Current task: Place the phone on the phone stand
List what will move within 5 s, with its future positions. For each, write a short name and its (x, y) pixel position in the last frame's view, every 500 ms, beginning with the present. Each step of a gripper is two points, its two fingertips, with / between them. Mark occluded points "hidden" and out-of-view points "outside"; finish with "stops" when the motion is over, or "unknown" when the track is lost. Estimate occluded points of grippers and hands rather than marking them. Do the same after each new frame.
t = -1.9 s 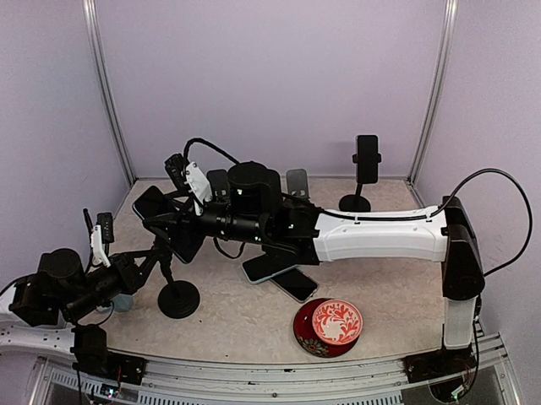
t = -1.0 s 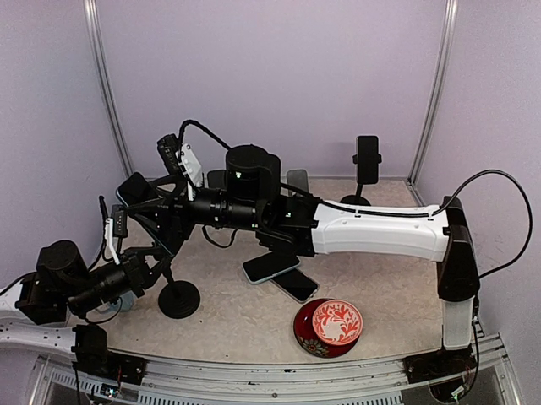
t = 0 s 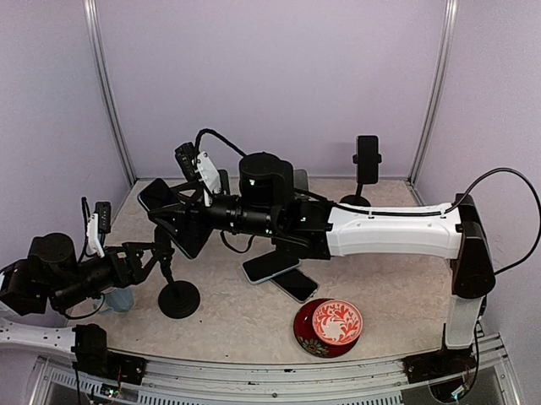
teal phone: (174, 219) (191, 214) (197, 218) (202, 216) (202, 216) (202, 216) (201, 215) (192, 211) (175, 221) (153, 243) (151, 242)
robot's left gripper: (143, 250)/(164, 247) (142, 255)/(175, 253) (139, 255)/(159, 250) (130, 258)/(153, 249) (140, 259)/(171, 251) (140, 263)/(155, 257) (144, 260)/(156, 255) (146, 259)/(154, 257) stops
robot's right gripper: (153, 212)/(172, 192) (166, 209)/(186, 191) (174, 211)/(195, 193) (179, 210)/(199, 192) (179, 210)/(199, 192) (179, 210)/(199, 191) (178, 209)/(198, 191) (173, 203)/(194, 185) (150, 215)/(166, 197) (134, 242)/(146, 226) (133, 233)/(148, 217)

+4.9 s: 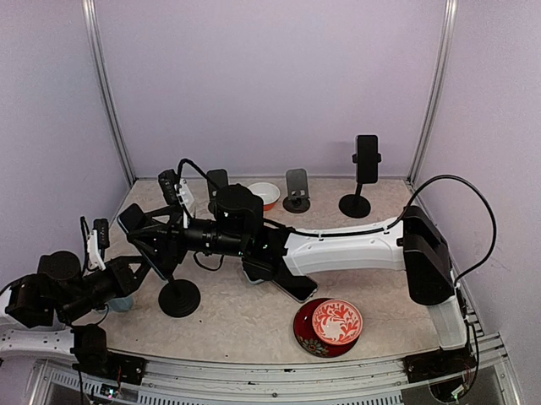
robot's right gripper: (132, 234)/(147, 218) (141, 239)/(158, 222) (141, 236)/(161, 219) (142, 234)/(163, 217) (142, 232)/(164, 216) (142, 233)/(164, 216) (141, 234)/(162, 218) (136, 232)/(159, 216) (135, 229)/(160, 215) stops

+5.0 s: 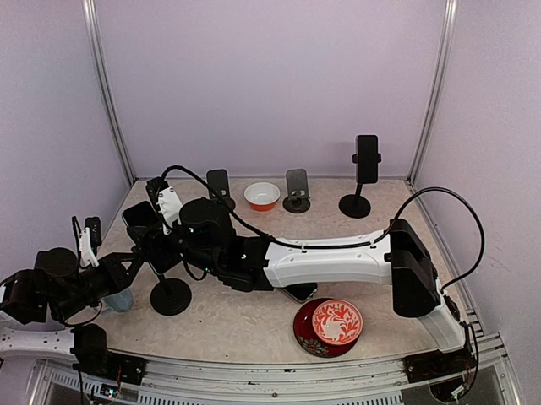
teal phone: (151, 238) (152, 238) (159, 235) (193, 218) (222, 203) (206, 209) (191, 213) (201, 245) (263, 305) (274, 307) hidden
black round-base phone stand: (163, 275) (163, 275) (165, 272) (177, 256) (187, 242) (176, 247) (169, 253) (176, 269) (213, 293) (222, 291) (222, 290)
robot's left gripper: (139, 259)/(143, 257) (139, 259)/(143, 257) (139, 258)/(143, 256) (140, 259)/(144, 257) (144, 250)/(144, 250) (140, 253)/(145, 249) (135, 256)/(149, 246) (136, 258)/(150, 249) (135, 259)/(151, 251) (155, 250)/(179, 252) (186, 267)/(212, 279)
robot's right gripper: (138, 228)/(163, 214) (138, 229)/(163, 215) (139, 228)/(164, 215) (143, 229)/(167, 216) (211, 193)/(235, 191) (189, 202)/(214, 196) (177, 205)/(202, 195) (166, 210)/(184, 198) (153, 207)/(170, 196) (205, 234)/(229, 215) (239, 309)/(264, 274)

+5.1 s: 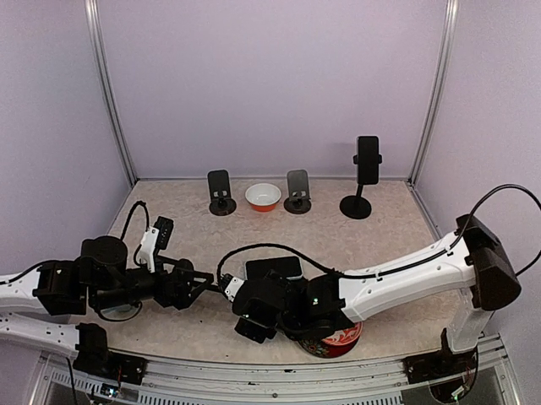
black round-base phone stand: (222, 290) (224, 290) (228, 292) (230, 293) (232, 293) (234, 293) (236, 293) (236, 293) (232, 293) (221, 302) (216, 326)
robot's left gripper: (187, 266)/(212, 278) (181, 268)/(204, 278) (179, 267)/(201, 276) (177, 265)/(198, 274) (176, 264)/(198, 273) (176, 264)/(197, 273) (176, 265)/(197, 274) (176, 266)/(196, 275) (176, 266)/(196, 275) (183, 268)/(200, 279) (203, 278)/(216, 298)
robot's right gripper: (243, 317)/(265, 282) (250, 326)/(269, 291) (256, 330)/(276, 298) (259, 328)/(282, 296) (267, 334)/(292, 302) (273, 331)/(298, 302) (280, 329)/(308, 300) (289, 329)/(315, 303) (286, 320)/(306, 300) (268, 304)/(291, 282) (247, 286)/(261, 269)

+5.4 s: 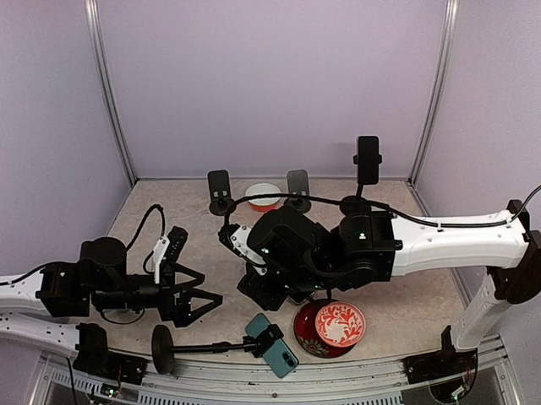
teal phone: (271, 347) (271, 347) (271, 347) (273, 343) (277, 334) (272, 319) (260, 312) (240, 322) (228, 325) (224, 322) (213, 309)
black round-base phone stand: (213, 348) (213, 348) (213, 348) (213, 348) (215, 348) (203, 334) (190, 326) (179, 330) (175, 332) stops
robot's left gripper: (204, 279)/(221, 300) (223, 317)/(241, 351) (225, 332)/(243, 361) (233, 340)/(239, 352) (237, 339)/(241, 346) (235, 296)/(238, 303) (221, 317)/(220, 325) (209, 330)/(206, 339) stops
robot's right gripper: (240, 287)/(257, 266) (274, 269)/(299, 244) (285, 274)/(309, 249) (285, 275)/(309, 249) (284, 274)/(308, 248) (291, 267)/(311, 229) (293, 283)/(311, 230) (259, 326)/(260, 269) (244, 331)/(245, 267) (230, 337)/(227, 273) (219, 334)/(219, 267)

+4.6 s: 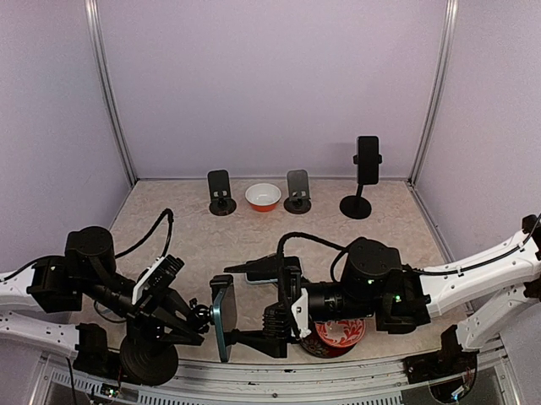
teal phone: (224, 321) (211, 306) (195, 279) (202, 286) (206, 293) (208, 294) (209, 297) (209, 297) (210, 295) (221, 296) (220, 289)
black round-base phone stand: (175, 332) (178, 336) (183, 333) (183, 336) (183, 338) (183, 339) (182, 340) (183, 340) (185, 339) (190, 339) (189, 335)
robot's left gripper: (206, 331)/(201, 339) (207, 327)/(203, 336) (210, 324)/(206, 332) (211, 328)/(208, 336) (214, 331)/(211, 339) (213, 333)/(210, 341) (212, 333)/(209, 341) (212, 334)/(209, 342) (212, 333)/(210, 341) (221, 333)/(219, 340) (219, 328)/(218, 336)
robot's right gripper: (228, 337)/(225, 272) (215, 331)/(216, 267) (200, 317)/(208, 254) (225, 321)/(230, 256) (218, 321)/(219, 254) (215, 325)/(213, 262) (218, 333)/(210, 272) (216, 333)/(209, 273) (214, 330)/(209, 271) (210, 333)/(207, 277) (206, 322)/(208, 266)

